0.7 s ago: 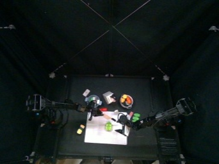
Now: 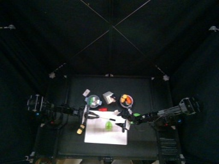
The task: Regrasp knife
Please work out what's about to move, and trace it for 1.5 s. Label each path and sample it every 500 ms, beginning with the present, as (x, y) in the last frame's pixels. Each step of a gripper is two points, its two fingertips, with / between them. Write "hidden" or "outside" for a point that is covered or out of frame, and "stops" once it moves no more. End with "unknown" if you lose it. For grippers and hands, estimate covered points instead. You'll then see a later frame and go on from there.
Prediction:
right gripper: (115, 124)/(117, 115) (114, 123)/(116, 115) (112, 123)/(114, 116) (112, 119)/(112, 118)

